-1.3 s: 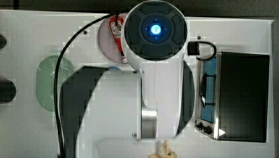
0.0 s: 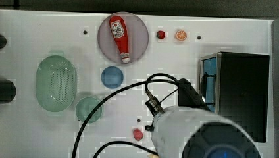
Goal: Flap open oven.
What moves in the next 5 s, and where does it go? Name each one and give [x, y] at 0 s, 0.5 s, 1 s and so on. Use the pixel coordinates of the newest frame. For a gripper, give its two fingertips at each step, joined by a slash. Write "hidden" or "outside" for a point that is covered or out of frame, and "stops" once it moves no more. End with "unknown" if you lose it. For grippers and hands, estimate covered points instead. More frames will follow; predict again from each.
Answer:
blue oven door with black handle: [208, 89] [208, 89] [208, 89] [208, 89] [208, 89] [208, 89] [208, 89] [202, 89] [192, 88] [186, 88] [186, 88]
gripper: [165, 124]/[159, 115] [193, 124]/[184, 117] [230, 115]/[221, 110] [229, 98]/[220, 97] [221, 93]/[213, 93] [217, 92]/[210, 92] [217, 93]/[209, 93] [204, 92]/[197, 92] [183, 90]/[176, 90] [169, 92]/[164, 93] [164, 90]/[159, 89]

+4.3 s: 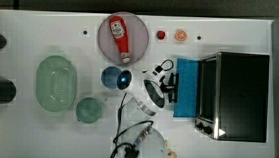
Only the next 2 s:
gripper: [173, 91]/[167, 91] [168, 90]/[163, 91] [158, 76]/[152, 73] [165, 78]/[158, 72] [173, 89]/[165, 81]

